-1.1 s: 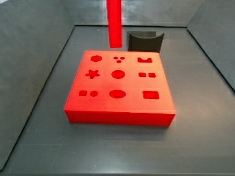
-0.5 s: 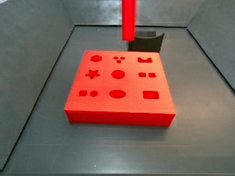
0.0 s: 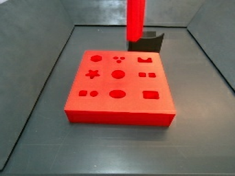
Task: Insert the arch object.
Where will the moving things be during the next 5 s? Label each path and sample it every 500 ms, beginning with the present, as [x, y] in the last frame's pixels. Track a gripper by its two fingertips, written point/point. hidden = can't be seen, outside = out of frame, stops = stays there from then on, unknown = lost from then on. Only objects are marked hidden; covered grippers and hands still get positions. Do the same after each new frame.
red arch peg: [136, 10] [140, 22] [144, 29] [147, 31] [146, 31] [146, 32] [147, 33] [147, 33] [147, 33] [148, 34] [146, 36]
gripper: outside outside [152, 15]/[143, 10] [150, 19]/[147, 13] [149, 17]/[149, 12] [148, 21]/[147, 15] [150, 21]/[149, 15] [155, 20]/[153, 15] [150, 20]/[148, 15] [155, 21]/[153, 16] [149, 24]/[148, 18]

